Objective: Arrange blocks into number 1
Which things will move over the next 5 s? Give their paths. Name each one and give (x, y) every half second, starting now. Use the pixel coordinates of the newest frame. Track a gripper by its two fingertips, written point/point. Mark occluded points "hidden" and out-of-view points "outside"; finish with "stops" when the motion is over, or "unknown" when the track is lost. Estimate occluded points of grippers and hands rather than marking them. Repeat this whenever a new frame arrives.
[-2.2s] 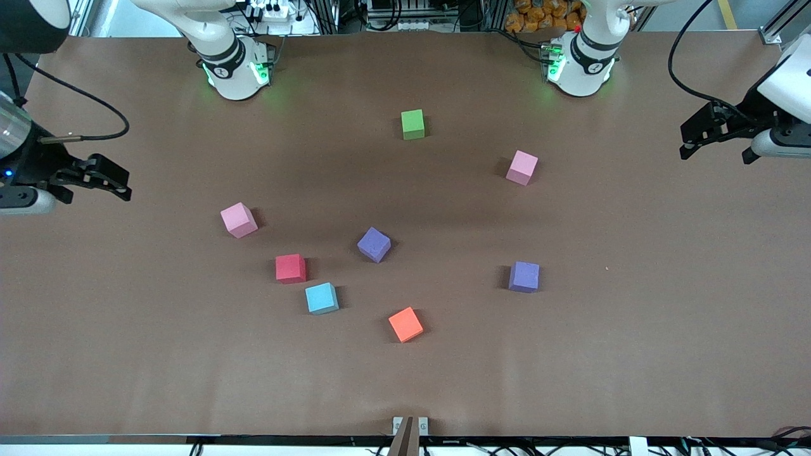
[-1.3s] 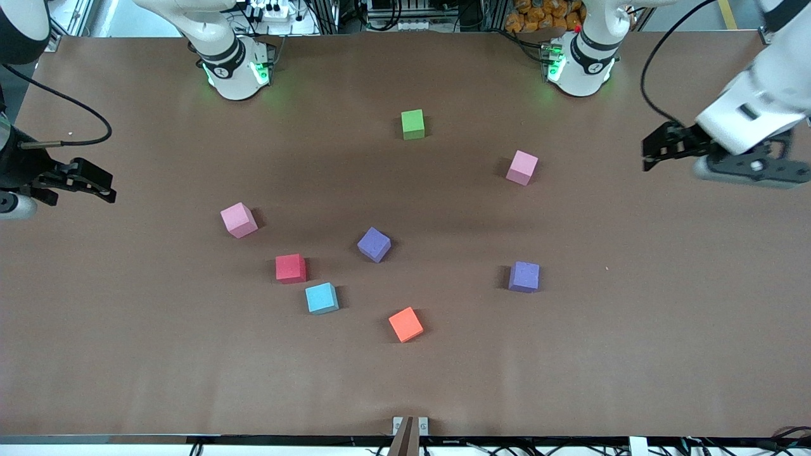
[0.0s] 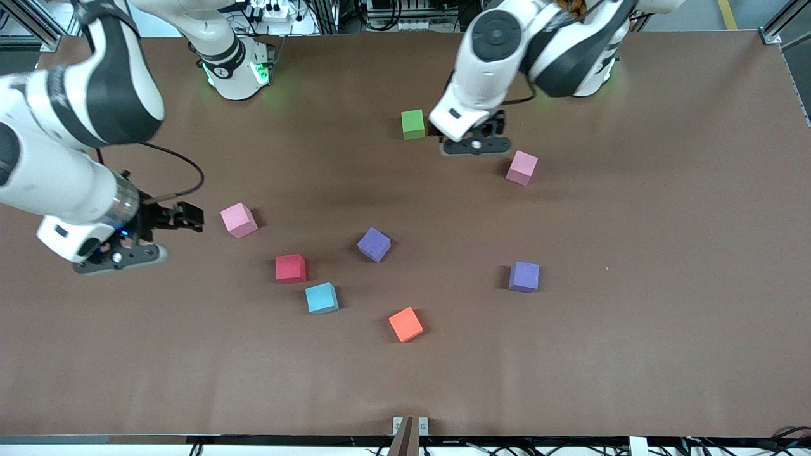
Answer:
red block: (290, 269) (290, 269) (290, 269) (290, 269) (290, 269) (289, 269) (288, 270) (296, 244) (311, 212) (366, 182) (404, 160)
robot's left gripper: (442, 139)/(481, 138) (397, 136)/(430, 129) (397, 130)/(428, 124) (398, 124)/(428, 122) (400, 126)/(428, 124) (403, 126)/(421, 125) (402, 127)/(421, 128) (394, 132)/(424, 133) (420, 169)/(454, 165) (485, 201)/(523, 198) (537, 210)/(576, 210)
robot's right gripper: (153, 236)/(199, 228) (222, 260)/(259, 250) (261, 276)/(294, 267) (268, 276)/(301, 266) (271, 273)/(302, 264) (278, 269)/(299, 265) (276, 269)/(298, 266) (271, 246)/(294, 246) (296, 204)/(319, 204) (354, 173)/(376, 171) (400, 155)/(420, 154)

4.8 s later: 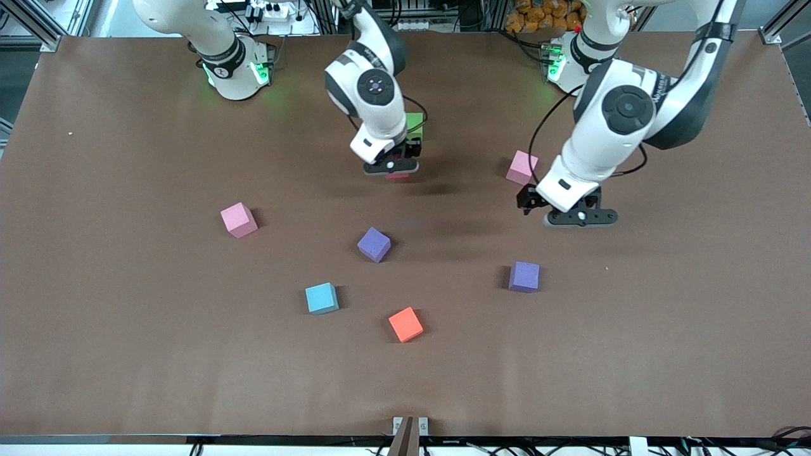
red block: (398, 165) (411, 154) (414, 148) (413, 147) (413, 147) (413, 147) (413, 147) (413, 147) (413, 147) (413, 147) hidden
pink block: (522, 167) (522, 167) (522, 167) (522, 167) (521, 168) (519, 169) (514, 179) (483, 189) (447, 199) (422, 189) (419, 182)
robot's left gripper: (525, 212)/(564, 211) (534, 200)/(571, 202) (506, 175)/(540, 183) (501, 165)/(532, 177) (503, 159)/(532, 171) (507, 158)/(534, 169) (509, 169)/(527, 176) (473, 180)/(492, 184) (437, 192)/(456, 193) (413, 183)/(431, 182) (409, 175)/(427, 174)
robot's right gripper: (385, 162)/(406, 160) (405, 148)/(425, 147) (404, 145)/(424, 145) (402, 144)/(424, 144) (397, 146)/(429, 146) (357, 169)/(392, 172) (315, 221)/(345, 236) (313, 252)/(335, 277) (291, 270)/(310, 298) (298, 288)/(315, 316) (308, 287)/(324, 315)

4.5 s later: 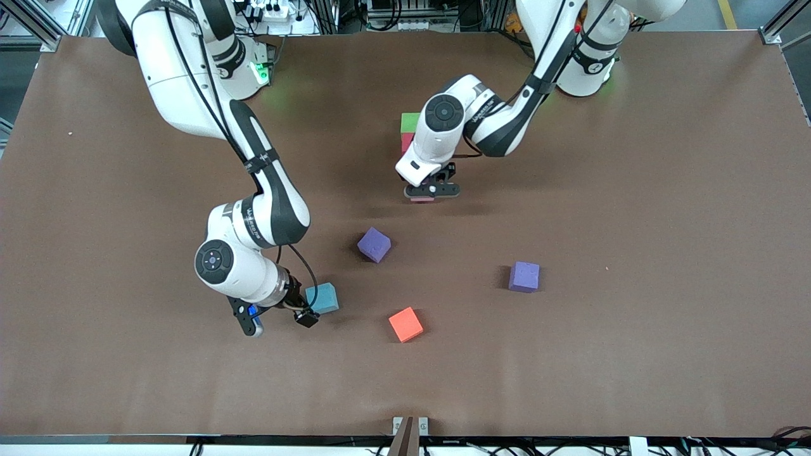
pink block: (422, 189) (419, 182) (415, 174) (412, 167) (412, 167) (412, 167) (412, 167) (412, 167) (412, 167) hidden hidden
light blue block: (322, 298) (322, 297) (323, 297) (323, 296) (329, 292) (335, 288) (363, 261) (398, 225) hidden hidden (414, 189)
robot's left gripper: (413, 183)/(431, 182) (409, 175)/(427, 174) (405, 168)/(423, 169) (403, 164)/(420, 165) (398, 167)/(429, 168) (413, 206)/(450, 202) (494, 250)/(534, 244) (578, 270)/(621, 266) (569, 269)/(610, 266) (551, 269)/(590, 267) (528, 272)/(566, 274)
robot's right gripper: (298, 288)/(315, 316) (308, 287)/(324, 315) (308, 287)/(325, 314) (316, 284)/(334, 308) (320, 289)/(333, 305) (317, 291)/(333, 303) (356, 256)/(377, 261) (394, 219)/(416, 219) (401, 201)/(422, 199) (406, 190)/(426, 187) (405, 189)/(425, 185)

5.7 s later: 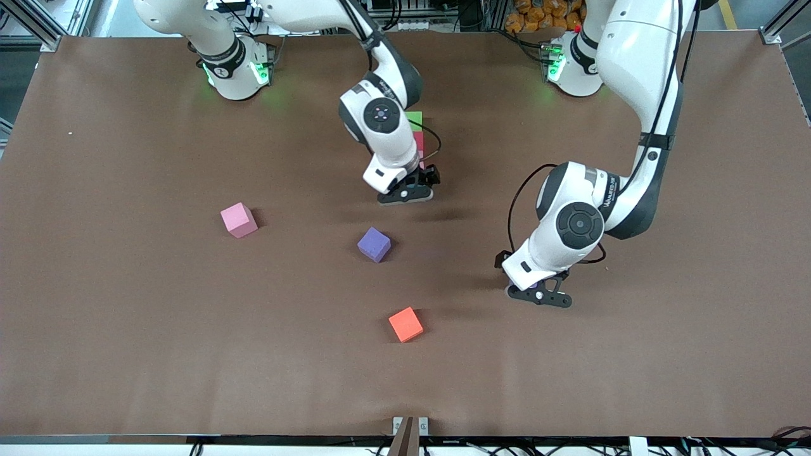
purple block: (525, 276) (525, 276) (525, 278) hidden hidden hidden (434, 240) (423, 228) (418, 220) hidden hidden
robot's left gripper: (505, 270)/(542, 276) (520, 275)/(557, 283) (513, 273)/(548, 280) (510, 275)/(542, 280) (506, 276)/(527, 279) (454, 253)/(475, 254) (419, 228)/(439, 228) (411, 221)/(431, 221) (405, 213)/(425, 213) stops
robot's right gripper: (397, 193)/(429, 188) (351, 208)/(387, 206) (273, 215)/(315, 211) (193, 229)/(238, 220) (141, 230)/(189, 223) (86, 222)/(137, 219) (88, 217)/(139, 214) stops

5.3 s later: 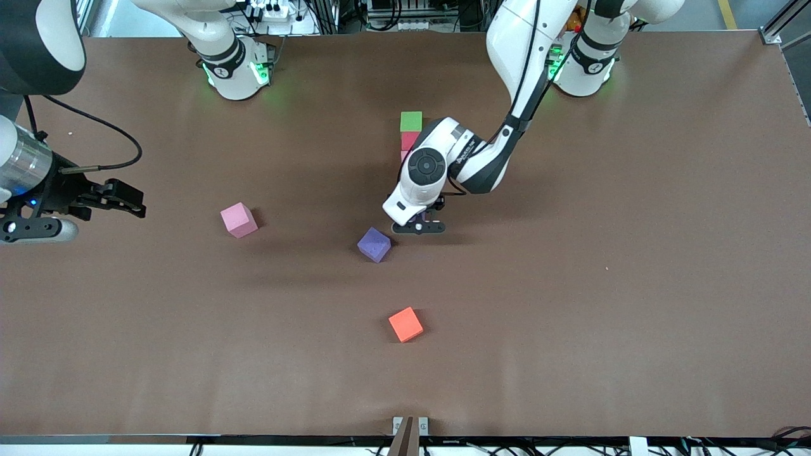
robot's left gripper: (399, 209)/(425, 209) (396, 216)/(430, 215) (457, 247)/(496, 241) (592, 273)/(631, 261) (668, 229)/(710, 216) (692, 201)/(739, 190) (702, 194)/(754, 184) (693, 183)/(746, 175) (685, 179)/(739, 174) (679, 178)/(733, 174) (673, 177)/(727, 174)
robot's right gripper: (93, 216)/(143, 213) (94, 216)/(144, 213) (98, 217)/(148, 214) (109, 217)/(158, 214) (123, 215)/(172, 211) (114, 216)/(164, 213) (77, 218)/(127, 216) (74, 217)/(125, 215) (64, 211)/(116, 209) stops

